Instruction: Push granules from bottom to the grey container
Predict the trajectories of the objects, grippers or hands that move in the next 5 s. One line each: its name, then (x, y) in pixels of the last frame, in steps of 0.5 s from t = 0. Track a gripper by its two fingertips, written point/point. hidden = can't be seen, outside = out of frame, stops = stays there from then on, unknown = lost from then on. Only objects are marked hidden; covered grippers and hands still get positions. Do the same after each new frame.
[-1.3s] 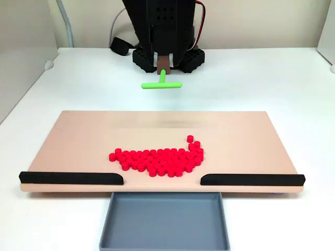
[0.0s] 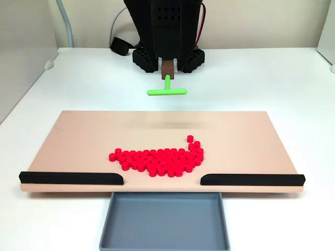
green T-shaped pusher with brown handle: (167, 80) (164, 80) (159, 79) (157, 79) (164, 82) (173, 92) (181, 103) (187, 114) (192, 124) (189, 135) (187, 139)
black robot gripper: (158, 70)/(177, 70) (155, 70)/(174, 70) (149, 70)/(168, 70) (148, 69)/(167, 69) (155, 72)/(174, 72) (164, 82)/(182, 82) (172, 93)/(191, 93) (178, 103)/(196, 104) (183, 112)/(202, 112) (180, 124)/(199, 124) (178, 127)/(198, 127)

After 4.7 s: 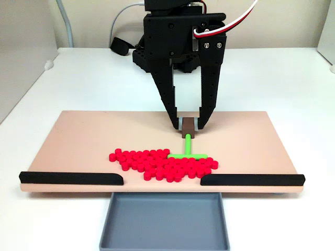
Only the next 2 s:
green T-shaped pusher with brown handle: (188, 140) (186, 139) (191, 98) (180, 69) (176, 57)
black robot gripper: (178, 129)/(198, 129) (177, 127)/(197, 127) (177, 86)/(199, 86) (168, 59)/(188, 59) (164, 48)/(184, 48)

